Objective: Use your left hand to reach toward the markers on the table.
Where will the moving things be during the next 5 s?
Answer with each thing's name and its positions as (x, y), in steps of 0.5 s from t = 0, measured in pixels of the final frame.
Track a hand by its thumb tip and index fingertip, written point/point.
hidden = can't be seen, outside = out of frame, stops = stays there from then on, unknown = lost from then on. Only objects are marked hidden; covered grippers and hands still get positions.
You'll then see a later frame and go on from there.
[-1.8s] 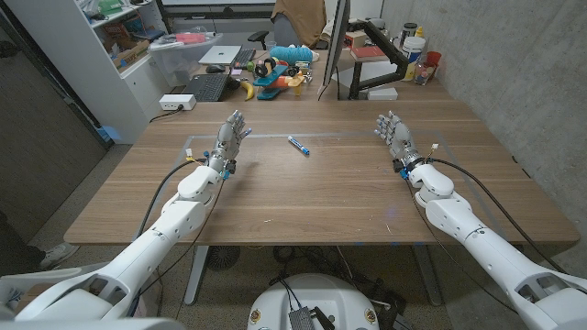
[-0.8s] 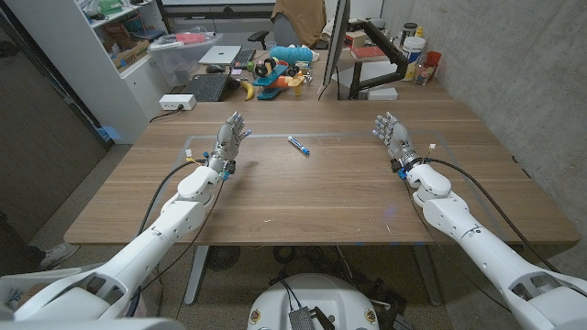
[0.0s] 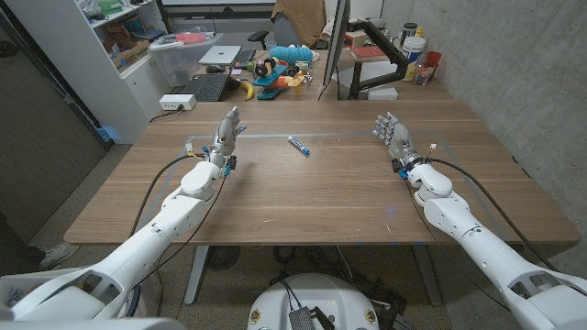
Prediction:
left robot hand: (246, 126)/(238, 111) (243, 123)/(236, 104) (238, 117)/(236, 97) (235, 115)/(236, 93) (232, 107)/(238, 88) (238, 99)/(246, 83) (243, 92)/(253, 78) (252, 83)/(261, 72) (264, 75)/(269, 66) (274, 70)/(274, 62) (283, 69)/(280, 61)

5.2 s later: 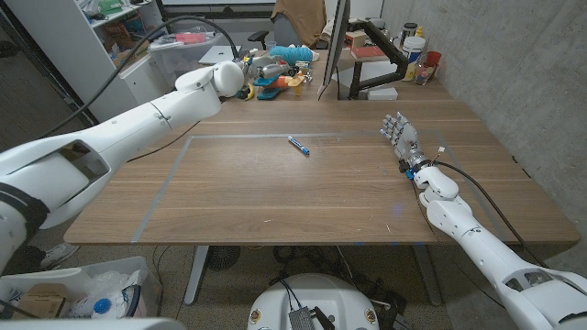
left robot hand: (287, 69)/(283, 60) (298, 71)/(294, 62) (305, 76)/(304, 68) (309, 82)/(309, 71) (312, 86)/(312, 74) (315, 91)/(315, 79) (316, 95)/(316, 83) (313, 99)/(313, 88) (311, 103)/(311, 91) (310, 106)/(310, 94) (309, 109)/(309, 97)

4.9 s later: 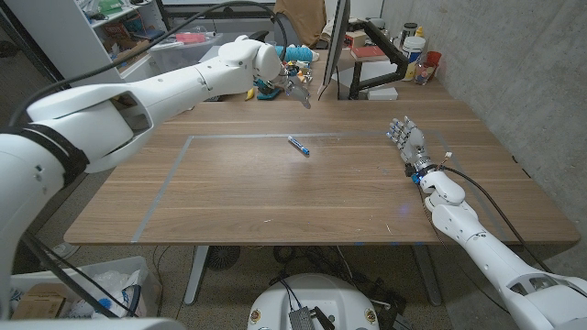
left robot hand: (309, 108)/(309, 96) (309, 112)/(310, 99) (308, 115)/(310, 103) (306, 118)/(308, 106) (303, 121)/(305, 109) (302, 123)/(304, 112) (301, 126)/(303, 115) (300, 128)/(302, 118) (298, 131)/(301, 121) (298, 135)/(301, 124) (296, 137)/(299, 127)

